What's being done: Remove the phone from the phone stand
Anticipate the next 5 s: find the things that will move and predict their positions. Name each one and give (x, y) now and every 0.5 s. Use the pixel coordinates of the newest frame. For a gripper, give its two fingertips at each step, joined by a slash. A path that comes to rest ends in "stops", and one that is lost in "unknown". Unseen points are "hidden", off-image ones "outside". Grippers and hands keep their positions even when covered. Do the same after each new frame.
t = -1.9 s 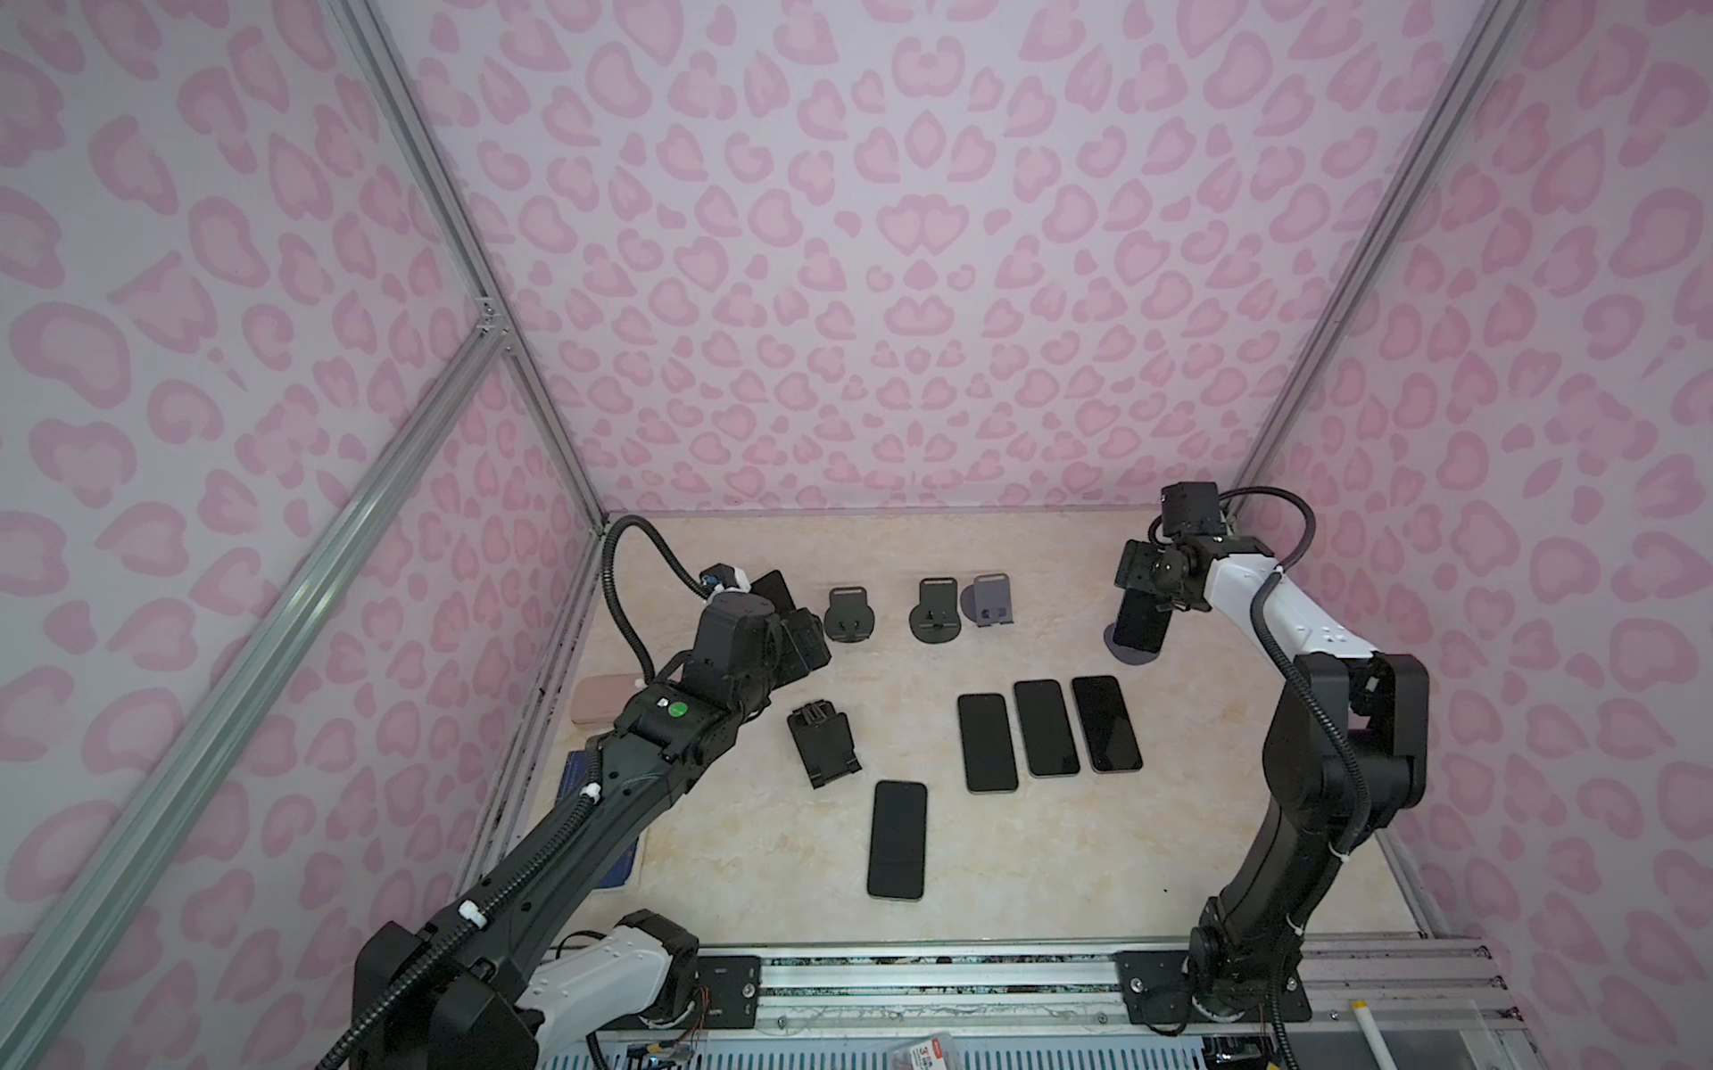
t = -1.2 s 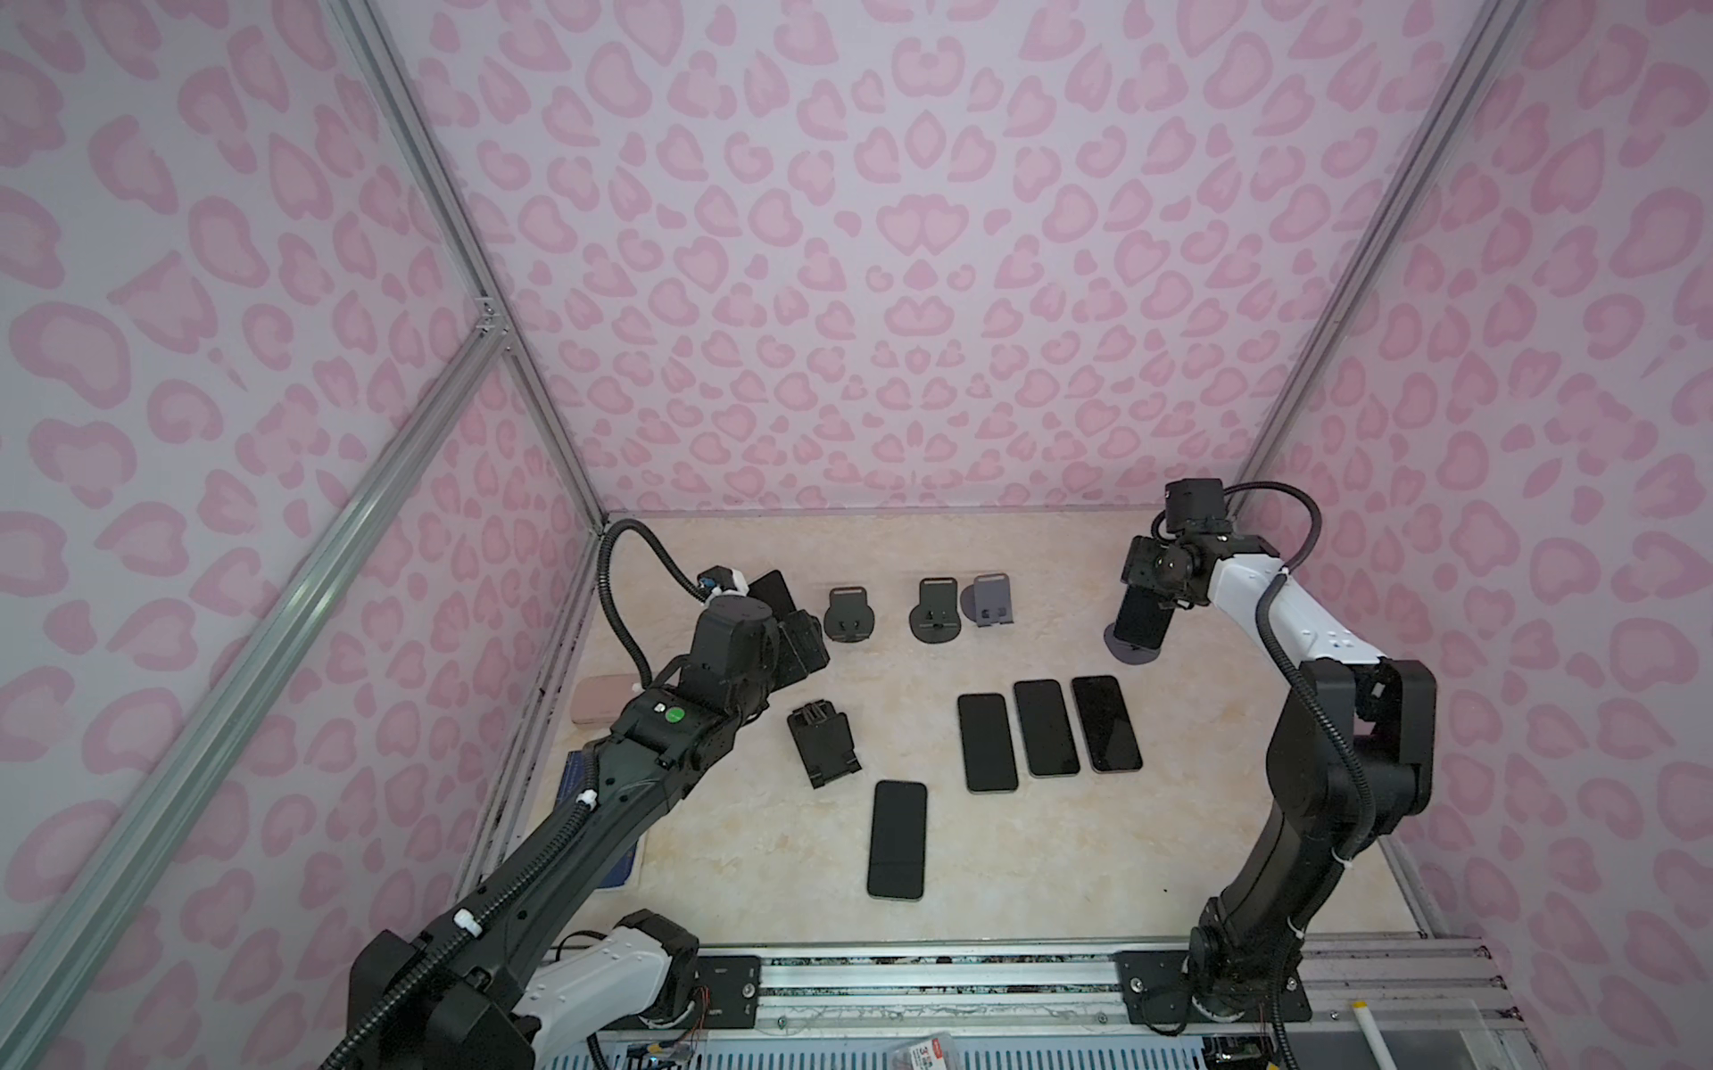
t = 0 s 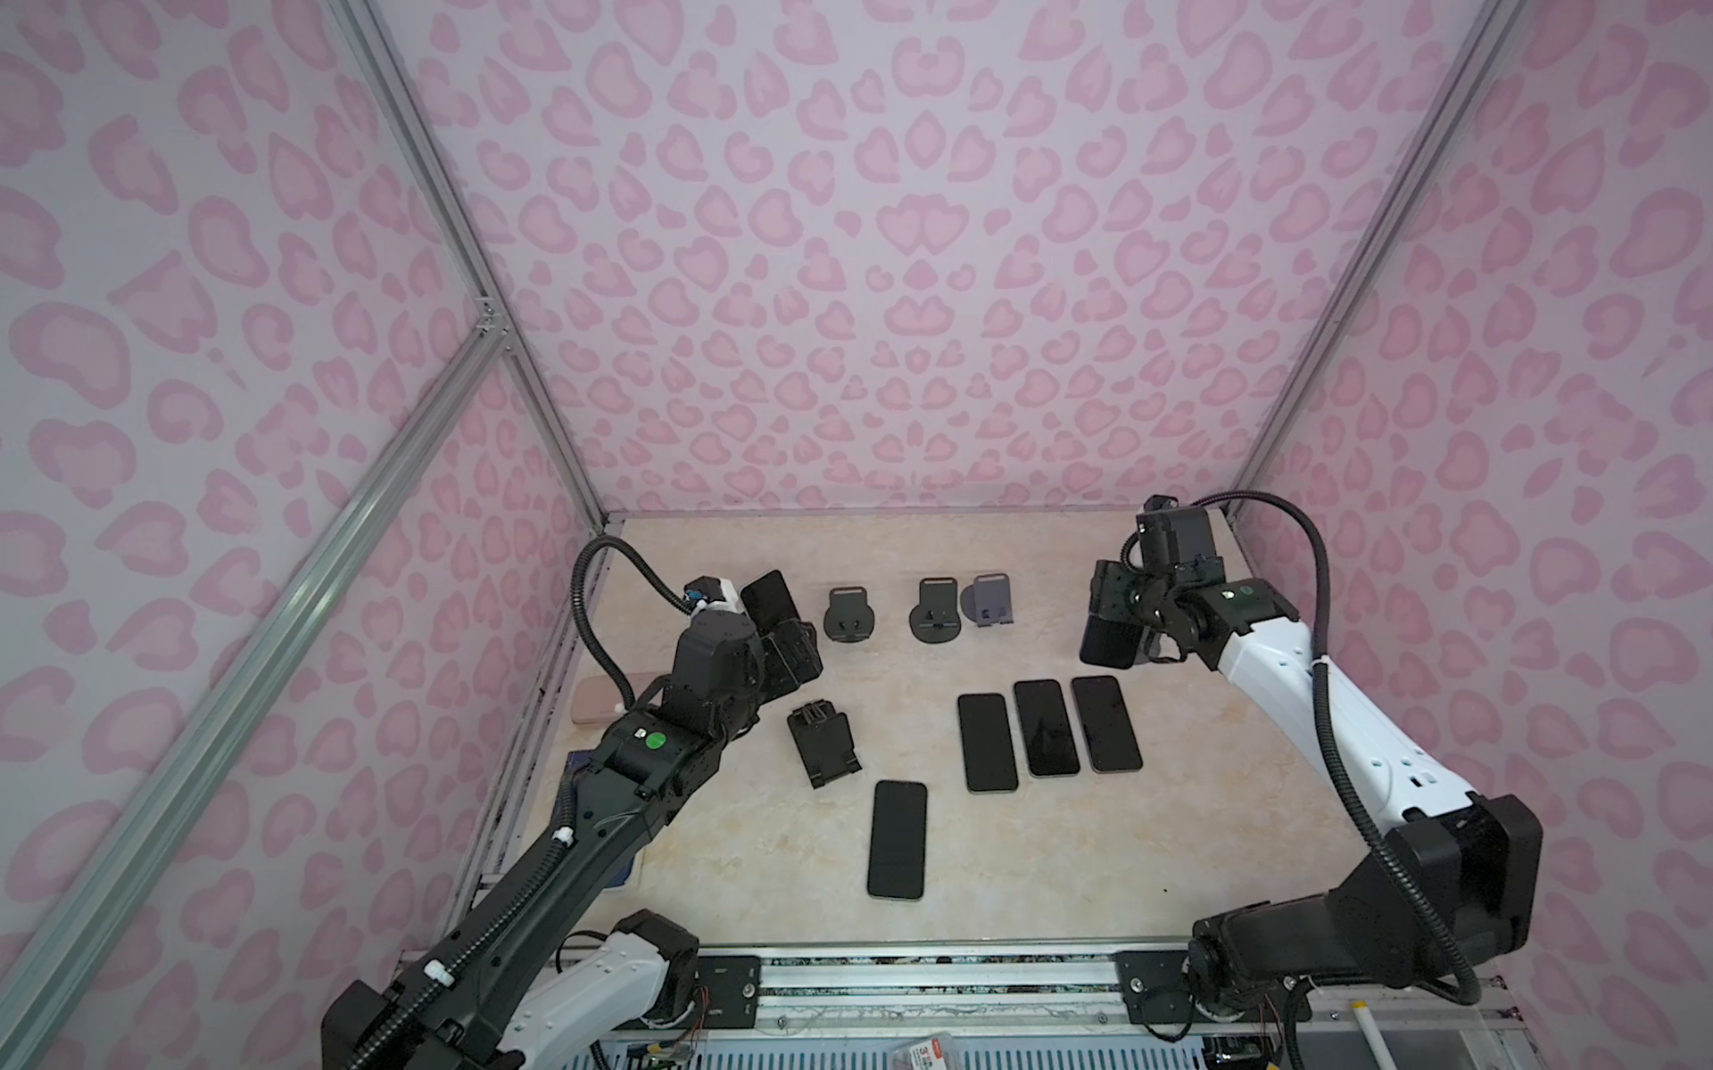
black smartphone: (1113, 623) (1057, 701) (1057, 794) (1089, 843) (1073, 856) stops
robot's left gripper: (750, 655)/(812, 628) (742, 678)/(802, 650) (742, 686)/(801, 658) (744, 690)/(802, 661) (744, 689)/(802, 660) (743, 689)/(801, 660) (741, 689)/(800, 661) (737, 682)/(796, 653) (737, 678)/(796, 648) (741, 692)/(800, 661) (727, 674)/(790, 645)
robot's right gripper: (1094, 584)/(1146, 592) (1032, 665)/(1085, 665) (1030, 760)/(1083, 761) (1059, 807)/(1112, 810) (1040, 822)/(1090, 822) (1034, 834)/(1085, 835) (1034, 832)/(1087, 832) (1031, 825)/(1087, 826) (1026, 816)/(1085, 819) (1031, 846)/(1092, 848) (995, 756)/(1061, 745)

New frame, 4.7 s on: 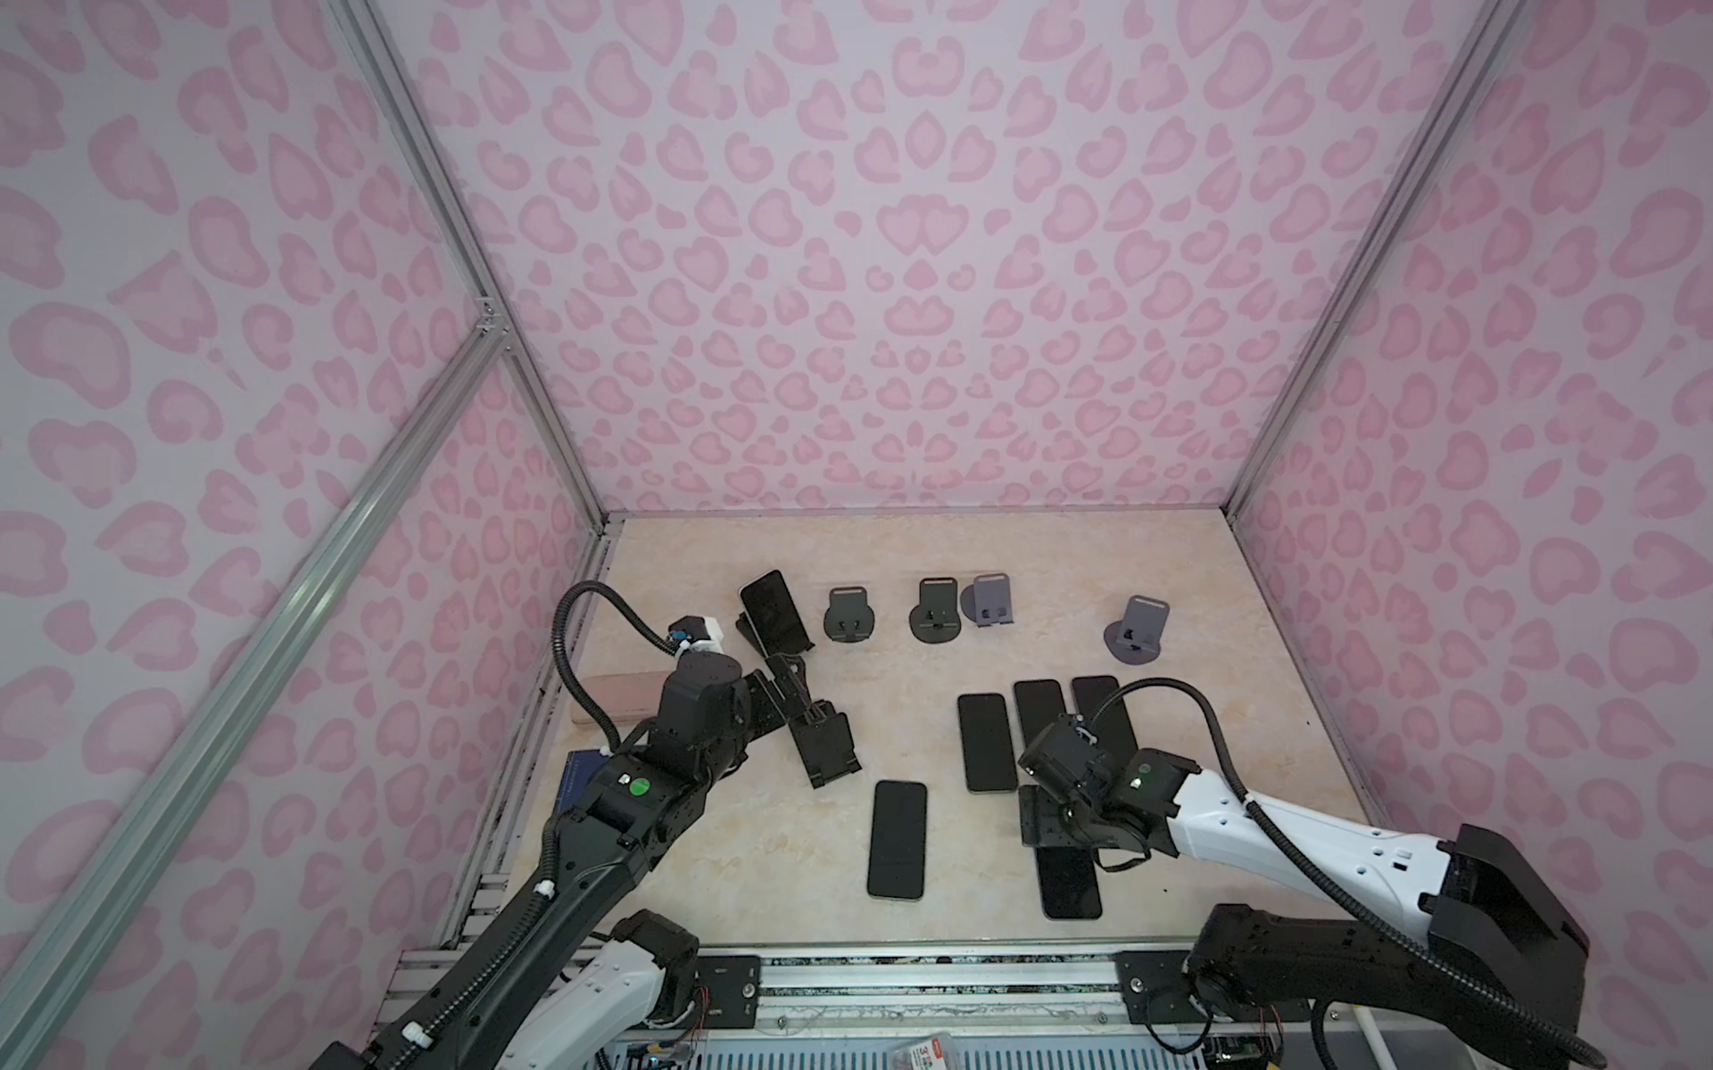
black smartphone: (774, 613) (774, 613) (774, 613) (774, 613) (774, 613) (774, 613) (770, 614) (774, 608) (795, 591) (853, 596) (889, 640)
robot's left gripper: (741, 691)/(801, 661) (712, 674)/(778, 645) (680, 688)/(746, 653) (656, 702)/(722, 663) (655, 704)/(721, 666) (654, 704)/(720, 667) (652, 702)/(719, 666) (648, 696)/(717, 661) (650, 693)/(719, 658) (658, 687)/(725, 652) (676, 689)/(741, 655)
robot's right gripper: (1025, 820)/(1088, 820) (948, 709)/(1013, 687) (807, 629)/(860, 590) (742, 609)/(788, 570) (736, 622)/(780, 583) (736, 612)/(773, 583) (737, 612)/(770, 586) (739, 605)/(774, 578) (754, 581)/(795, 555) (823, 567)/(871, 549) (866, 612)/(914, 605)

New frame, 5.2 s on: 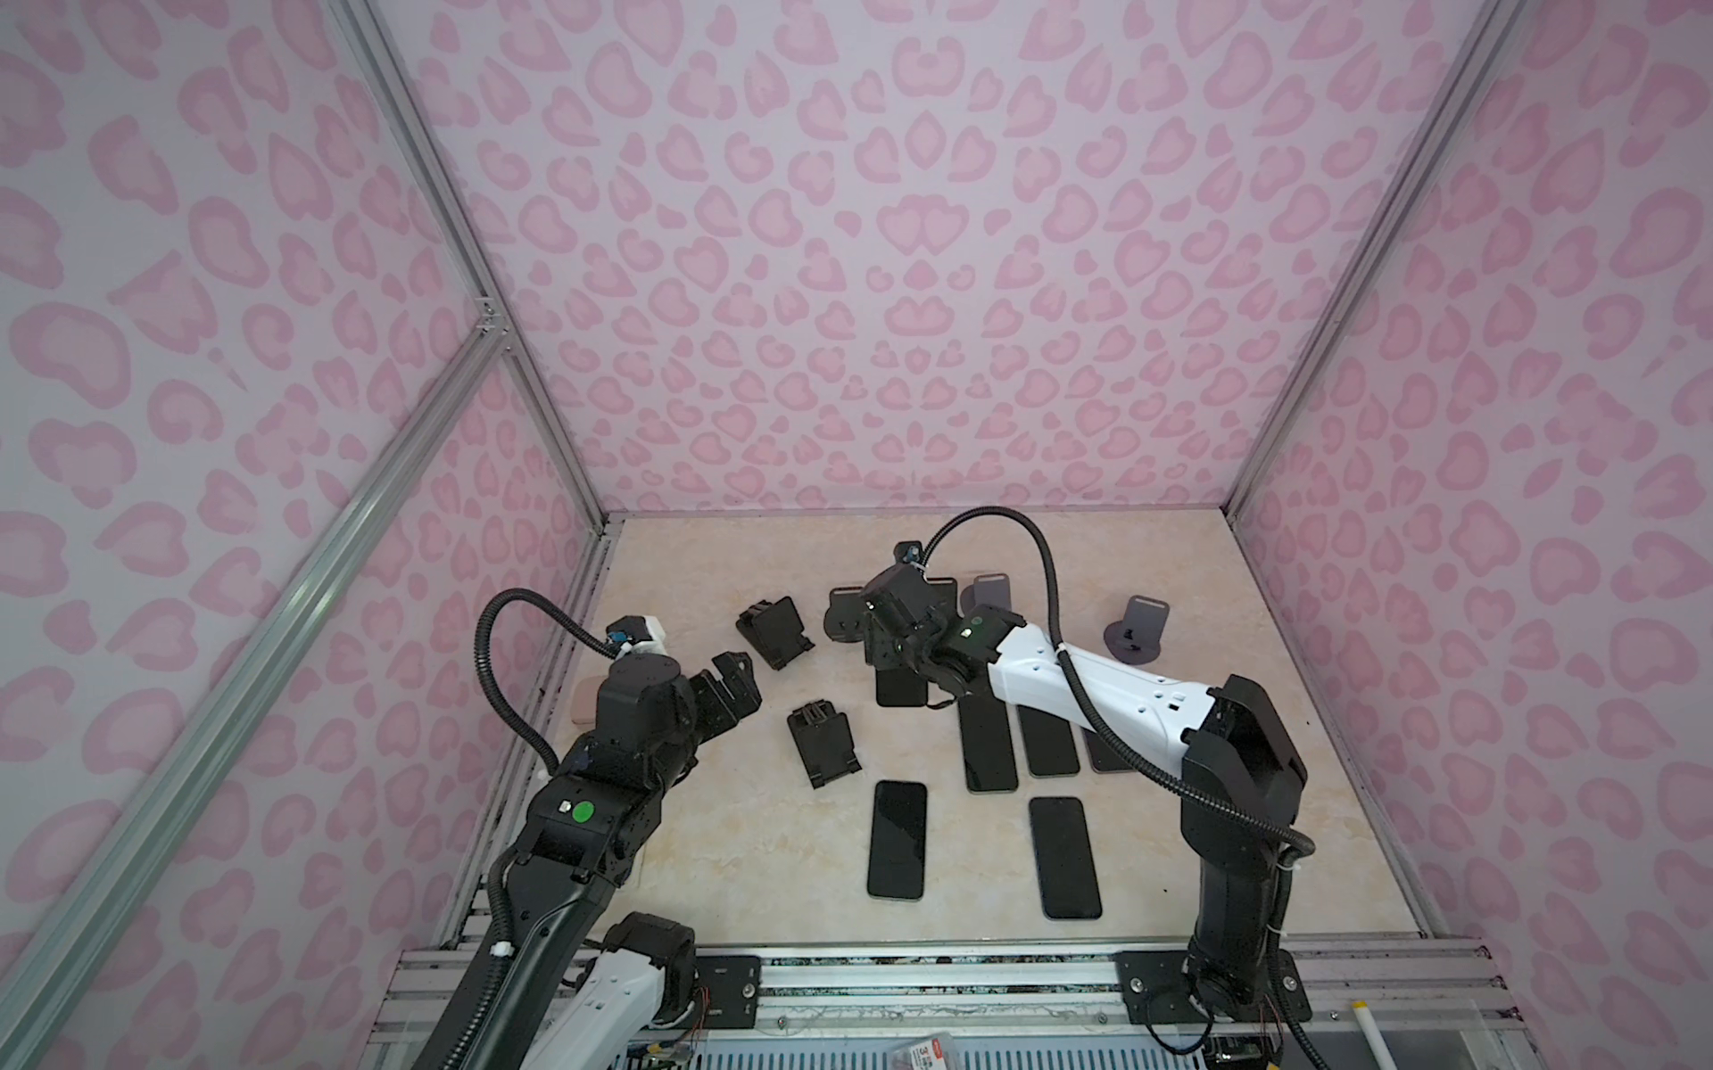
black smartphone: (899, 661) (913, 690) (911, 710) stops
robot's left gripper: (683, 691)/(747, 657) (711, 701)/(771, 667) (715, 701)/(774, 668) (715, 702)/(773, 669) (715, 704)/(773, 670) (715, 704)/(774, 670) (700, 637)/(767, 618) (690, 665)/(759, 642) (662, 675)/(734, 667) (642, 661)/(710, 648) (647, 660)/(714, 649)
robot's right gripper: (873, 627)/(921, 623) (887, 662)/(933, 661) (887, 684)/(932, 684) (893, 691)/(936, 693) (893, 692)/(928, 696) (892, 686)/(931, 690) (920, 621)/(978, 610) (1022, 622)/(1096, 618) (1066, 635)/(1140, 624) (1083, 661)/(1155, 646) (1119, 676)/(1193, 670)

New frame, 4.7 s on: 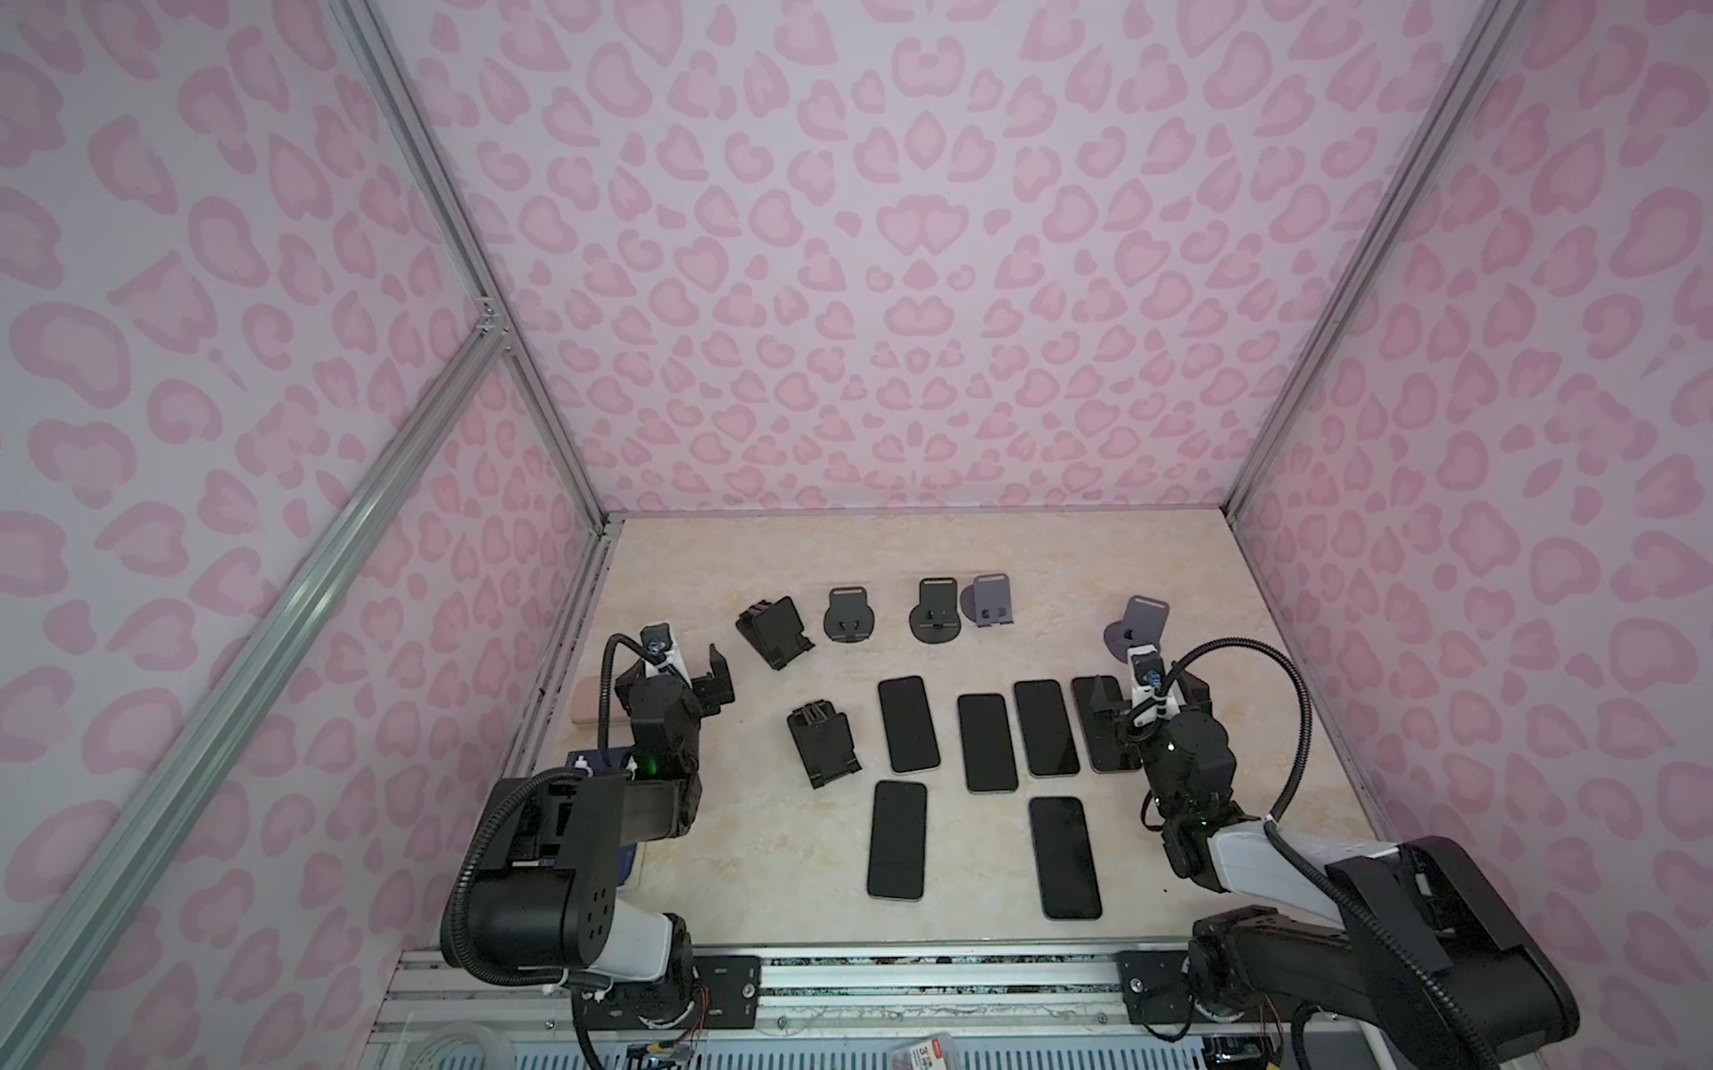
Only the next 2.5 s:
robot's right gripper: (1100, 679)/(1172, 667) (1111, 666)/(1183, 661) (1147, 643)/(1218, 658) stops

